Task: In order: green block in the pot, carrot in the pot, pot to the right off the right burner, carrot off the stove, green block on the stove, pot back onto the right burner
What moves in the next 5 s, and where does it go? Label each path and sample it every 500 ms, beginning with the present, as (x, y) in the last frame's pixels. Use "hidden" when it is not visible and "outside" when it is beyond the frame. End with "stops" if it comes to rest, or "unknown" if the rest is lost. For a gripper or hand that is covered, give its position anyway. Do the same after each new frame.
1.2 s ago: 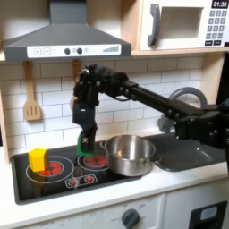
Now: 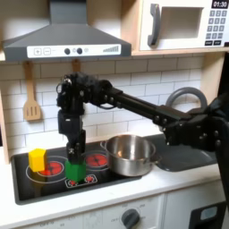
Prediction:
gripper: (76, 154) (77, 152) (80, 141) (98, 134) (118, 130) (136, 132) (154, 134) (156, 141) (154, 145) (151, 151) (151, 152)

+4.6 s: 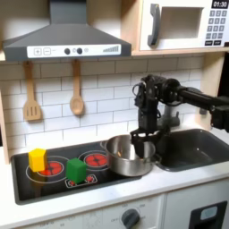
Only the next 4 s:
green block: (76, 171) (76, 171) (76, 171) (76, 171) (72, 171) (67, 173) stops
steel pot: (130, 155) (127, 157) (117, 158) (104, 157) (95, 156) (90, 157) stops
gripper: (151, 151) (151, 152) (143, 151) (127, 147) (118, 145) (112, 146) (111, 146) (109, 142) (111, 135)

